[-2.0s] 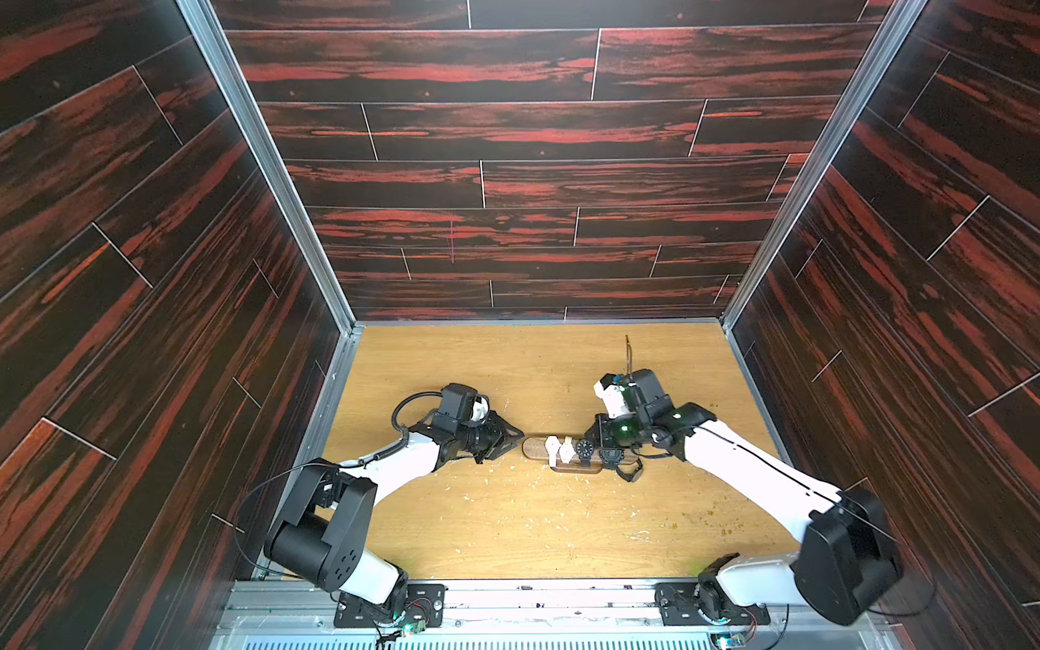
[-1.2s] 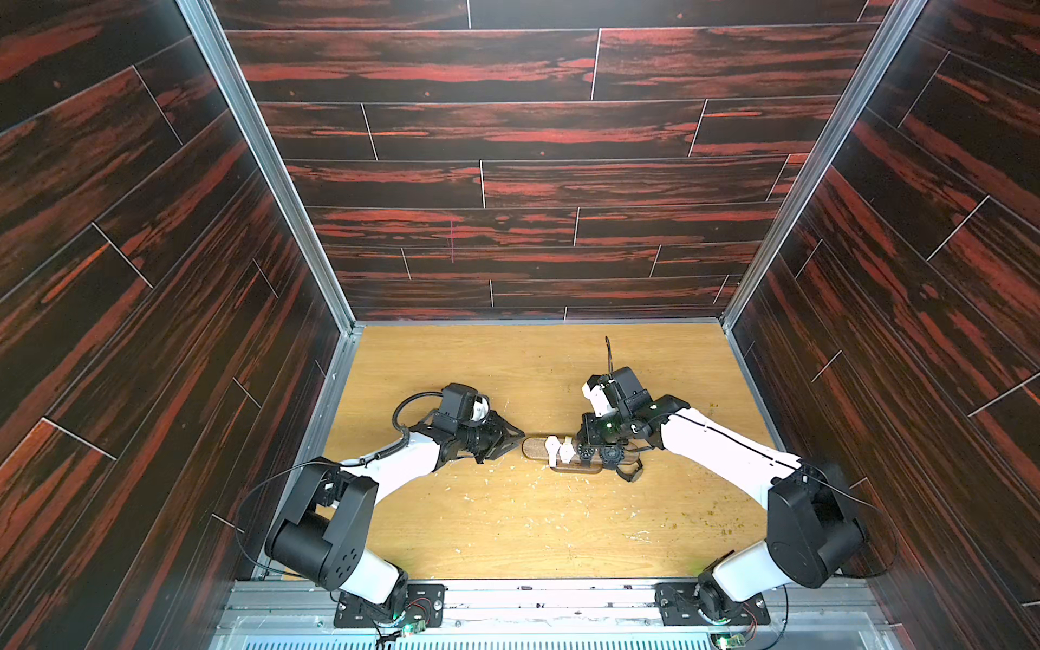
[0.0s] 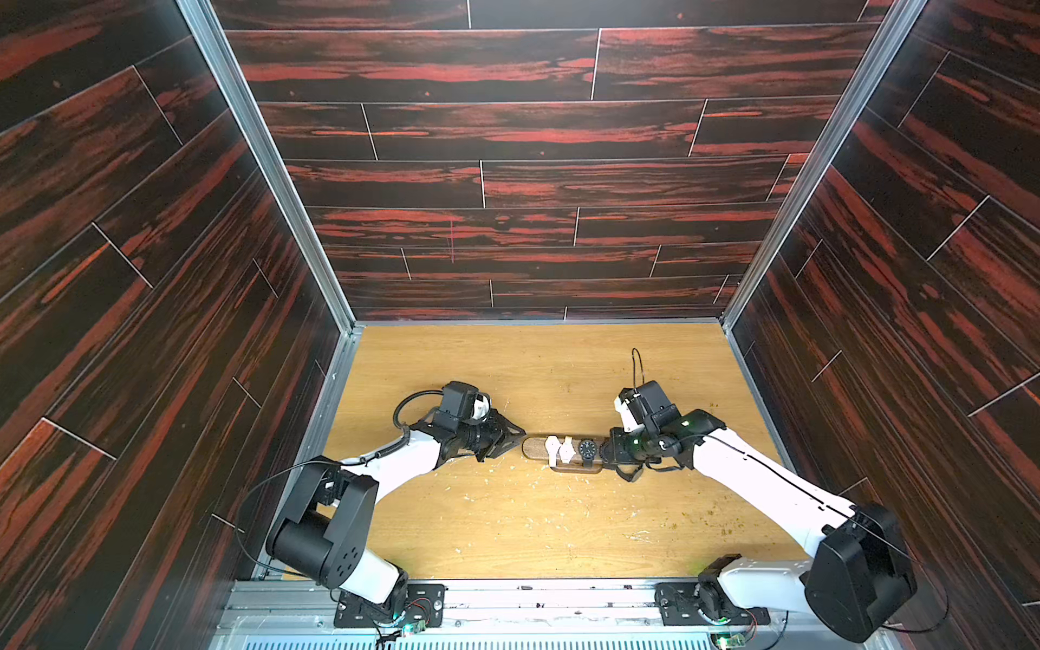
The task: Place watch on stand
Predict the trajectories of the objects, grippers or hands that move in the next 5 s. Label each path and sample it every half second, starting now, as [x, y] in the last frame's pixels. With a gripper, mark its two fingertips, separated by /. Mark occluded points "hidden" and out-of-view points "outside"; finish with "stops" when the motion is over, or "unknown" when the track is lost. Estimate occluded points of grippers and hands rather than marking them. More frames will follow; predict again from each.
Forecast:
black wristwatch: [629, 468] [629, 468] [629, 468] [629, 468] [629, 468] [629, 468] [631, 473] [628, 481] [612, 490] [602, 497] [598, 505]
robot's right gripper: [611, 452]/[611, 452] [613, 448]/[613, 448] [630, 427]/[630, 427] [651, 451]/[655, 452] [636, 457]/[644, 460] [634, 457]/[643, 461] [636, 469]/[643, 473] [635, 481]/[635, 482] [606, 496]/[606, 496] [605, 497]/[605, 497] [605, 504]/[615, 508]

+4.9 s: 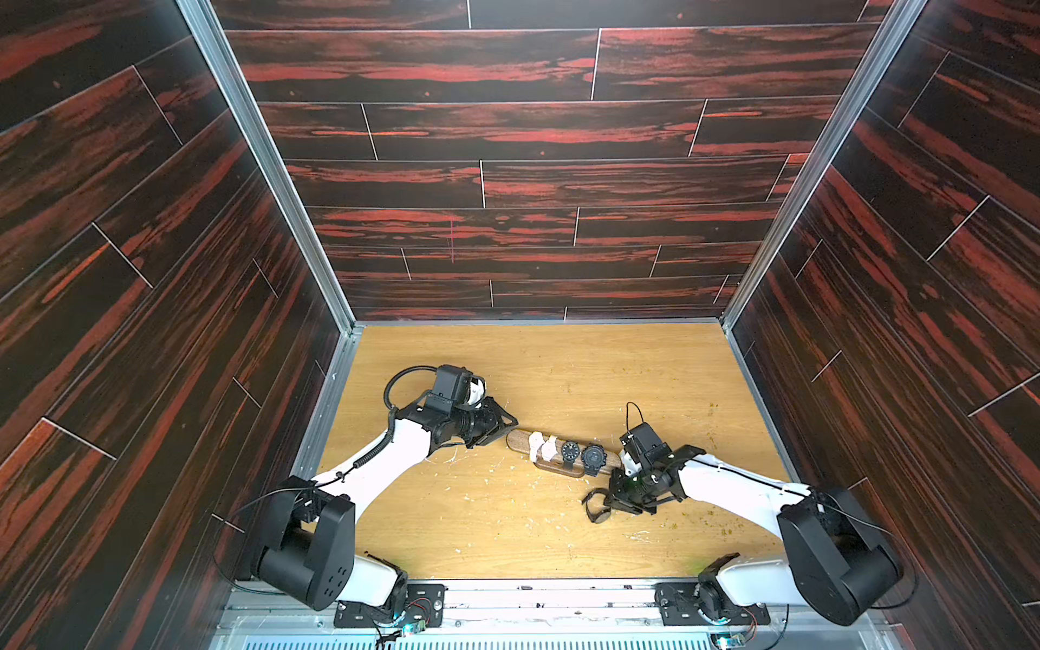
robot's left gripper: [509, 428]/[516, 422] [509, 429]/[516, 422] [508, 429]/[515, 423] [500, 427]/[508, 421] [493, 428]/[501, 422] [489, 430]/[497, 424] [488, 430]/[496, 424] [487, 430]/[495, 425] [492, 418]/[499, 413] [511, 398]/[518, 394] [526, 392]/[534, 389]
robot's right gripper: [605, 503]/[612, 506] [609, 483]/[609, 483] [615, 459]/[615, 459] [599, 497]/[607, 497] [588, 509]/[599, 506] [582, 505]/[589, 503] [579, 507]/[579, 507] [565, 485]/[565, 485] [563, 434]/[563, 434] [574, 383]/[574, 383] [590, 396]/[590, 396]

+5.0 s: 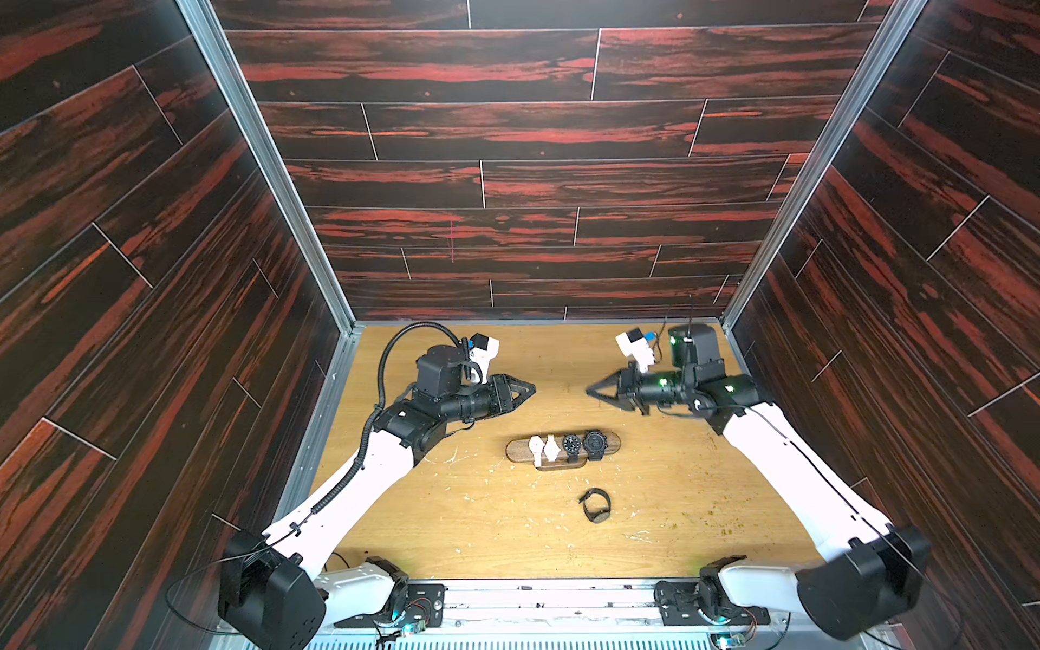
black wristwatch: [596, 505] [596, 505] [596, 505] [595, 505] [579, 503] [560, 478] [551, 419] [551, 382] [554, 370] stops
robot's left gripper: [527, 392]/[535, 389] [505, 396]/[513, 391] [496, 399]/[504, 394] [496, 401]/[503, 396] [496, 405]/[504, 400] [496, 404]/[504, 400] [510, 399]/[518, 395] [532, 392]/[541, 392] [543, 378]/[552, 378] [553, 379]/[561, 380] [561, 375]/[562, 375]
robot's right gripper: [587, 390]/[587, 391] [582, 493]/[592, 491] [584, 514]/[595, 509] [580, 512]/[586, 509] [574, 511]/[575, 510] [559, 487]/[560, 487] [548, 411]/[548, 411] [556, 365]/[556, 365] [557, 360]/[557, 360] stops

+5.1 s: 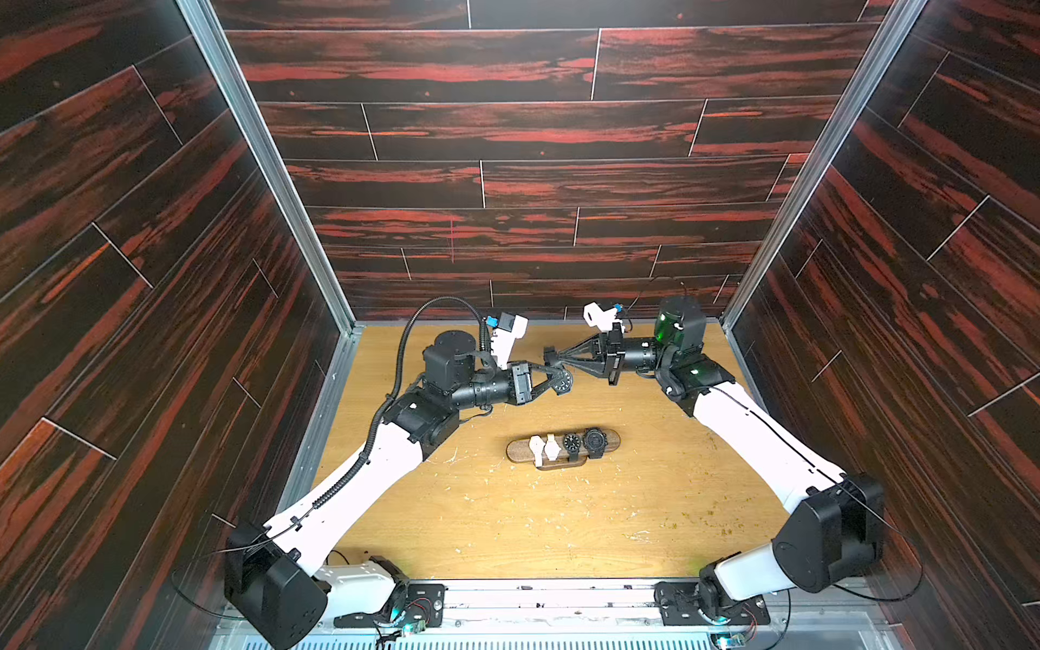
black wristwatch: [557, 372] [538, 388] [512, 400] [504, 434] [503, 451] [502, 461] [504, 462] [507, 452] [510, 450] stops
robot's left gripper: [561, 375]/[563, 375] [543, 384]/[544, 384] [515, 394]/[517, 393] [509, 431]/[511, 430] [509, 444]/[510, 443] [505, 457]/[506, 456] [508, 457]/[510, 456] [511, 445]/[512, 444] [514, 442]/[515, 440] [517, 442]/[520, 438] [519, 443]/[524, 437]
robot's right gripper: [559, 356]/[559, 356] [566, 362]/[567, 370] [585, 380]/[590, 386] [613, 398]/[621, 403] [620, 402]/[628, 406] [622, 410]/[631, 414] stops

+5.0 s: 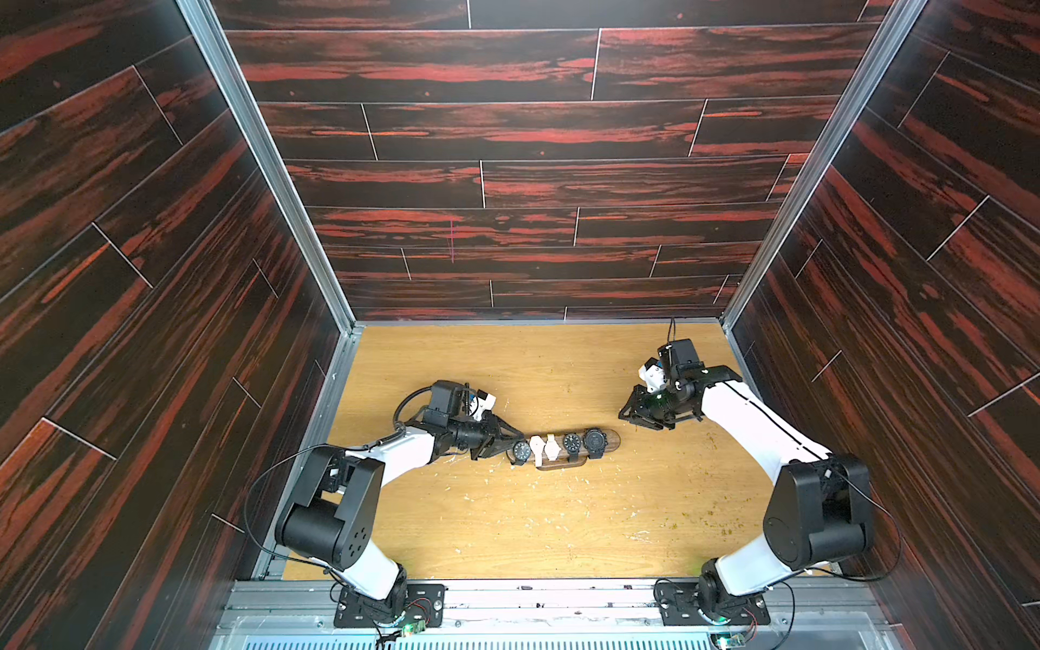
robot's left gripper: [519, 443]/[524, 437] [511, 442]/[517, 436] [503, 435]/[509, 430] [519, 443]/[525, 440] [521, 445]/[526, 442] [522, 443]/[527, 440] [520, 437]/[525, 434] [497, 418]/[505, 414] [448, 385]/[485, 374] [401, 375]/[440, 357] [375, 398]/[418, 387]
robot's right gripper: [620, 416]/[630, 420] [620, 417]/[630, 422] [620, 419]/[630, 423] [619, 418]/[629, 423] [619, 418]/[628, 422] [619, 418]/[628, 423] [620, 416]/[630, 420] [629, 408]/[639, 412] [636, 383]/[674, 393] [660, 347]/[704, 356] [640, 346]/[681, 346]

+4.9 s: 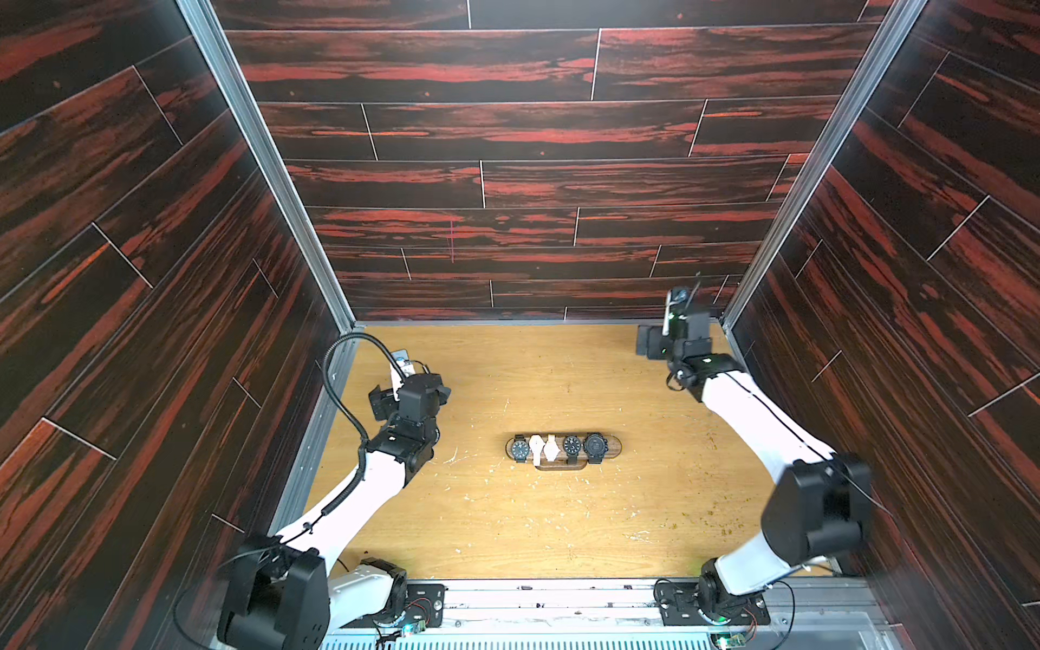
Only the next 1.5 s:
robot's left gripper: [381, 387]/[424, 376] [359, 428]/[398, 414] [369, 423]/[407, 410] [371, 418]/[409, 406]
robot's right gripper: [646, 330]/[688, 331] [655, 377]/[698, 377] [671, 395]/[712, 400] [671, 406]/[709, 408]

